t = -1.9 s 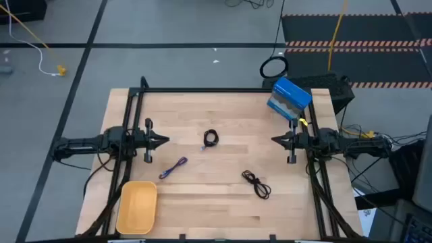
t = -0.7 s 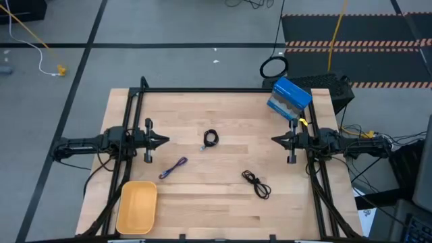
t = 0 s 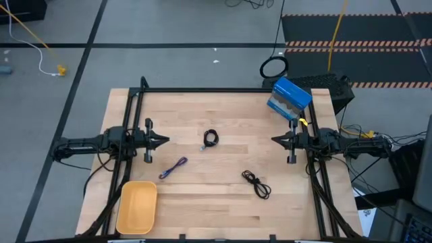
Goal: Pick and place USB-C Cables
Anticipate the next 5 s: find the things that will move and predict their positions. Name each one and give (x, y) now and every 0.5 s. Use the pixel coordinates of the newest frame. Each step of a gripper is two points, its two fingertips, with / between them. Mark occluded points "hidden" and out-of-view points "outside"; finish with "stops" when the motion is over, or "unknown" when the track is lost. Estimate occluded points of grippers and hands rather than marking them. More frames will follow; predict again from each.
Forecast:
robot's right gripper: (272, 139)/(272, 139) (272, 139)/(272, 139) (272, 139)/(272, 139) (272, 139)/(272, 139) (275, 135)/(275, 135) (276, 129)/(276, 129) (277, 121)/(277, 121) (279, 113)/(279, 113) (279, 109)/(279, 109) (273, 115)/(273, 115) (274, 127)/(274, 127)

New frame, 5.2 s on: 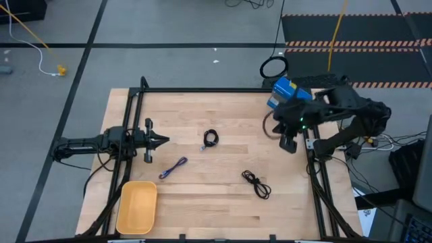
robot's left gripper: (170, 139)/(170, 141) (166, 136)/(166, 137) (158, 129)/(158, 130) (163, 134)/(162, 136) (165, 143)/(165, 144) (170, 150)/(169, 151) (176, 156)/(175, 158) (189, 163)/(188, 165) (198, 168)/(198, 169) stops
robot's right gripper: (273, 134)/(273, 134) (276, 151)/(276, 151) (273, 154)/(273, 154) (272, 154)/(272, 154) (273, 155)/(273, 155) (269, 173)/(270, 171) (263, 186)/(265, 180) (261, 187)/(264, 181) (260, 187)/(263, 181) (259, 187)/(260, 183) (257, 184)/(257, 184)

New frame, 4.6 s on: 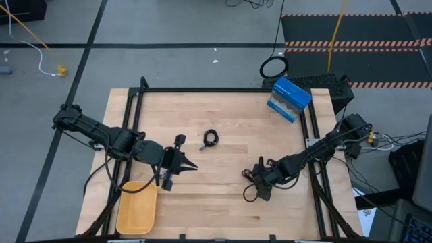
bundled black USB cable: (256, 183) (256, 177) (255, 171) (257, 167) (259, 164) (257, 165) (254, 166) (251, 166) (249, 165) (247, 161) (247, 159)
robot's left gripper: (198, 168)/(198, 169) (198, 168)/(198, 169) (198, 167)/(198, 169) (199, 165)/(199, 167) (205, 167)/(204, 168) (209, 163)/(209, 165) (221, 162)/(221, 164) (235, 165)/(234, 173) (243, 160)/(243, 173) (245, 154)/(246, 167) (243, 149)/(246, 161)
robot's right gripper: (259, 186)/(260, 184) (256, 184)/(256, 183) (255, 174)/(255, 174) (258, 166)/(258, 165) (255, 163)/(255, 162) (253, 162)/(253, 162) (248, 167)/(248, 166) (246, 166)/(246, 165) (243, 160)/(243, 159) (243, 156)/(243, 156) (242, 155)/(243, 154)

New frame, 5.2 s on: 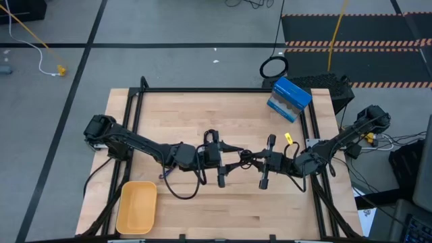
bundled black USB cable: (246, 159) (245, 159) (246, 159) (247, 159) (246, 157) (233, 160) (205, 164) (182, 169) (164, 178) (147, 187) (140, 192)
robot's left gripper: (244, 149)/(246, 162) (244, 149)/(246, 161) (245, 155)/(246, 158) (245, 156)/(245, 158) (245, 152)/(246, 155) (232, 158)/(232, 161) (206, 163)/(206, 166) (181, 165)/(181, 168) (158, 172)/(159, 174) (141, 192)/(142, 193) (127, 201)/(129, 202)
robot's right gripper: (242, 155)/(242, 155) (241, 156)/(241, 155) (241, 157)/(242, 154) (241, 161)/(244, 149) (243, 169)/(245, 151) (249, 168)/(250, 151) (255, 172)/(255, 154) (255, 172)/(255, 154) (255, 172)/(255, 155) (254, 170)/(255, 153) (253, 169)/(254, 151)

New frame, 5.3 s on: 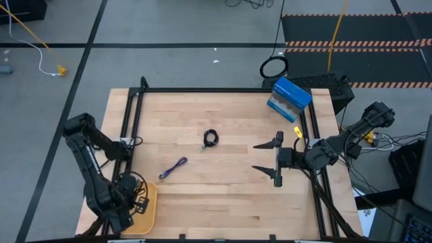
bundled black USB cable: (138, 194) (142, 200) (143, 203) stops
robot's left gripper: (129, 200)/(131, 200) (135, 203)/(137, 203) (140, 200)/(142, 201) (140, 201)/(142, 202) (140, 201)/(143, 204) (137, 201)/(142, 205) (138, 191)/(142, 197) (154, 177)/(156, 183) (175, 162)/(175, 169) (184, 154)/(185, 162) (188, 150)/(190, 157)
robot's right gripper: (252, 165)/(253, 147) (252, 165)/(253, 147) (252, 166)/(253, 149) (253, 170)/(253, 153) (253, 170)/(253, 153) (253, 170)/(253, 153) (253, 170)/(253, 153) (252, 170)/(252, 153) (251, 171)/(251, 154) (251, 171)/(251, 154) (252, 168)/(253, 157)

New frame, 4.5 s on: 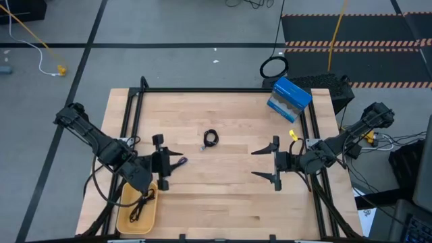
robot's left gripper: (184, 154)/(185, 162) (188, 150)/(190, 157) (189, 153)/(190, 161) (190, 152)/(191, 160) (172, 142)/(175, 148) (171, 148)/(174, 153) (173, 158)/(176, 163) (174, 161)/(177, 165) (173, 161)/(178, 168) stops
robot's right gripper: (251, 171)/(251, 154) (252, 168)/(253, 158) (253, 163)/(253, 163) stops

